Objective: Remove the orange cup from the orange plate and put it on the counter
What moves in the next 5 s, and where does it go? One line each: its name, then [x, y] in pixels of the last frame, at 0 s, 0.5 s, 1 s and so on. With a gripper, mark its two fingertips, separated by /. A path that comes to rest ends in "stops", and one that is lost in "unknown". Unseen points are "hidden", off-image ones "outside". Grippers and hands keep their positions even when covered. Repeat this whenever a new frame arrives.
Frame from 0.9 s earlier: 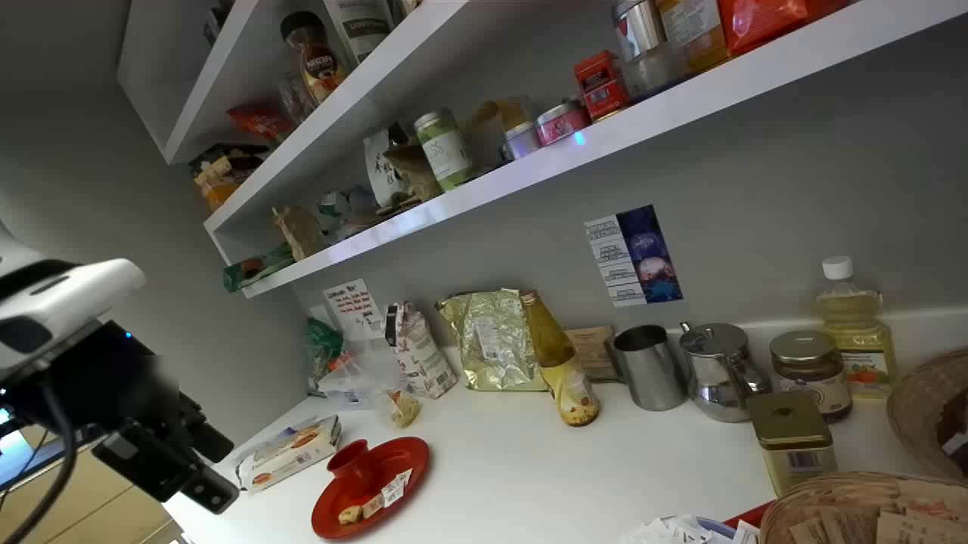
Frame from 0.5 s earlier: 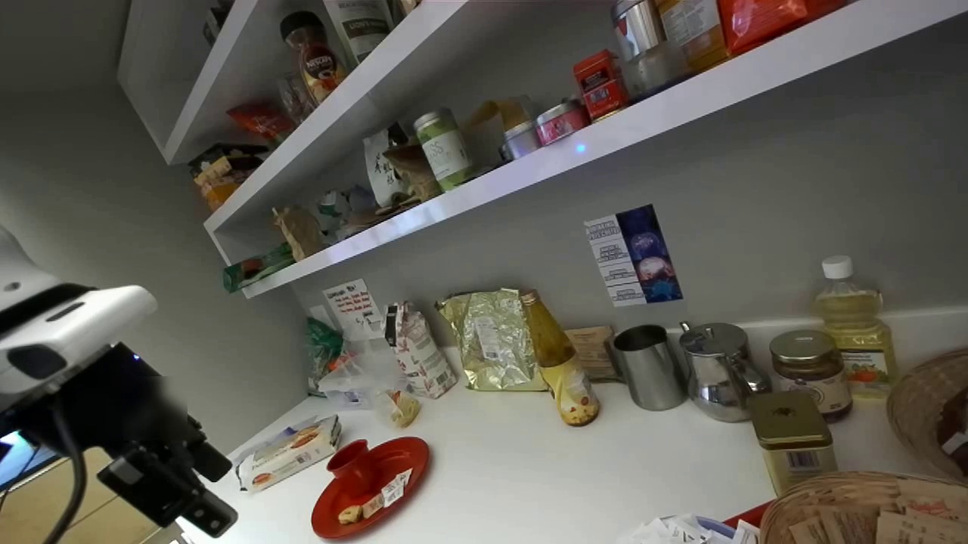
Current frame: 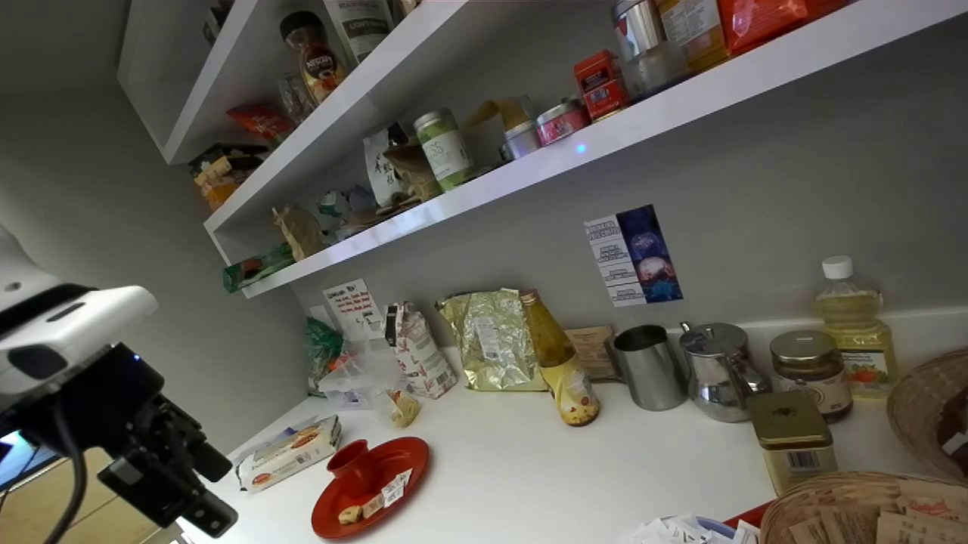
gripper: [229, 528]/[227, 478] [229, 528]/[227, 478] [229, 528]/[227, 478] [233, 495]/[228, 455] [263, 417]/[244, 406] [286, 387]/[265, 384] [309, 383]/[290, 375] [321, 421]/[301, 415] [349, 414]/[330, 416] [368, 401]/[349, 404] [374, 437]/[353, 434]

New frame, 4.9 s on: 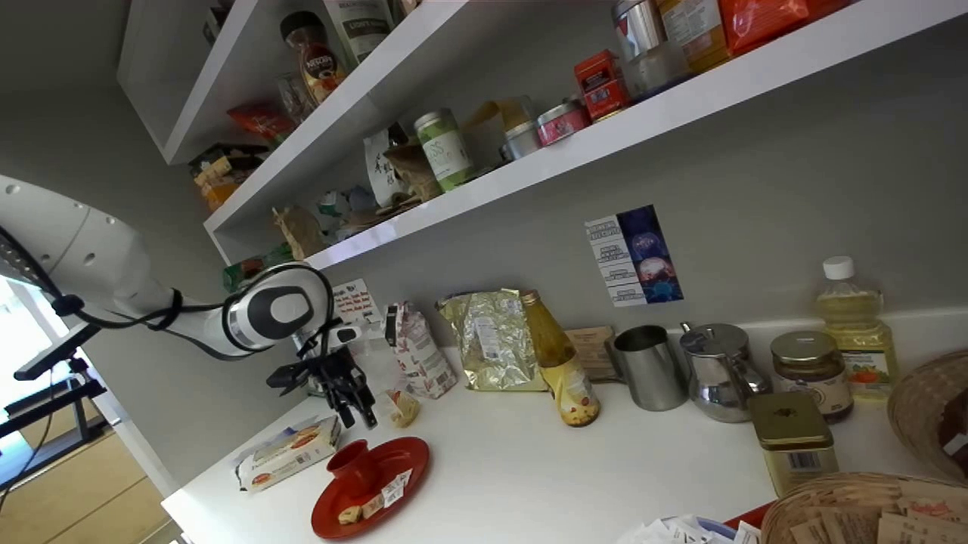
orange cup: [355, 467] [355, 467] [355, 467] [355, 467] [355, 467] [357, 464] [359, 462] [374, 442] [410, 447] [415, 477] [402, 499]
gripper: [374, 428]/[353, 426] [372, 447]/[350, 443] [367, 449]/[345, 445] [365, 462]/[342, 459] [364, 476]/[353, 474] [362, 471]/[358, 471] [365, 465]/[362, 465] [378, 436]/[376, 435] [417, 440]/[415, 438] [428, 486]/[426, 484] [400, 498]/[398, 496]

